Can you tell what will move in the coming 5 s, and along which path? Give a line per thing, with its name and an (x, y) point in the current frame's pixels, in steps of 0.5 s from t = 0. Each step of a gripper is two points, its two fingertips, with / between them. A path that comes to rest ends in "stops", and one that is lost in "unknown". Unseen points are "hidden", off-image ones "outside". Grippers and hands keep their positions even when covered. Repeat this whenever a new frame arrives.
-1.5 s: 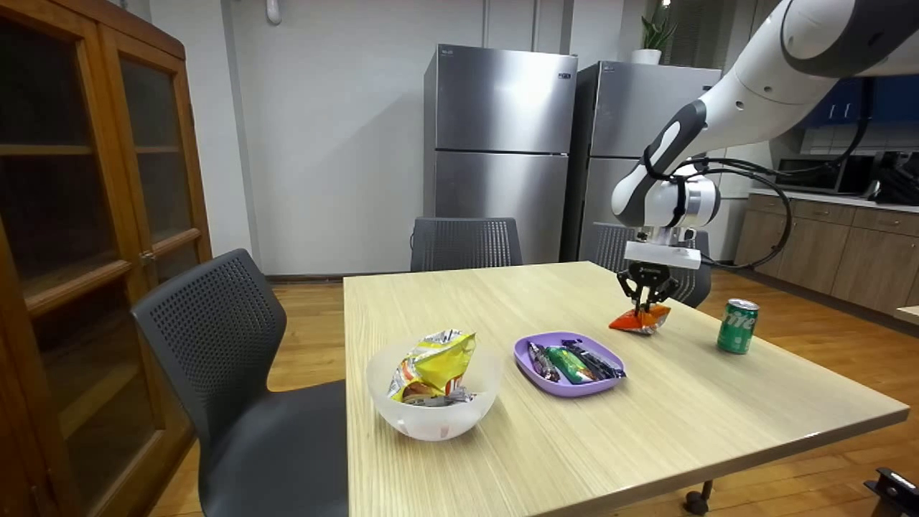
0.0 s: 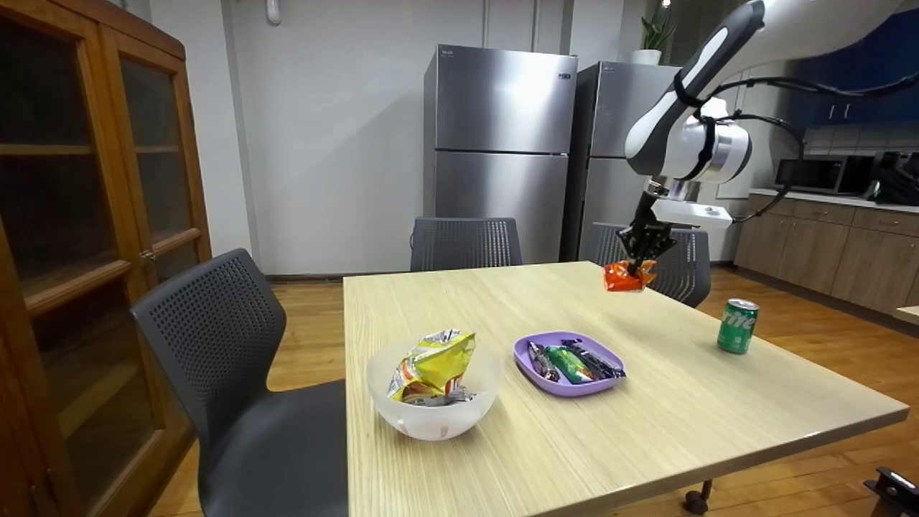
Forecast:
orange snack bag: (629, 276) (601, 278) (574, 280) (547, 280) (527, 273) (500, 266) (472, 275) (449, 296) (426, 313) (409, 339) (400, 365)
gripper: (632, 273)/(632, 273) (613, 273)/(613, 273) (586, 277)/(586, 277) (558, 279)/(557, 279) (541, 275)/(541, 275) (512, 260)/(512, 260) (483, 269)/(483, 269) (463, 289)/(463, 289) (443, 301)/(443, 301) (425, 325)/(425, 325) (417, 356)/(417, 356)

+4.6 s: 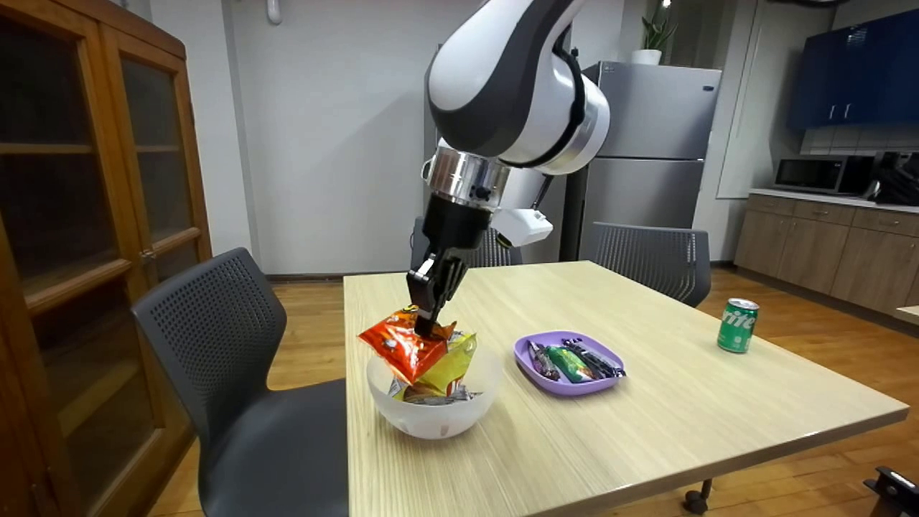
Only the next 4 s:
orange snack bag: (406, 345) (398, 370) (397, 369) (397, 366) stops
gripper: (423, 331)/(423, 331) (416, 359)/(415, 359) (411, 352)/(411, 352) (416, 348)/(414, 349) (422, 333)/(404, 346) (434, 308)/(405, 326) (466, 295)/(437, 310) (517, 291)/(483, 300) (553, 297)/(515, 304)

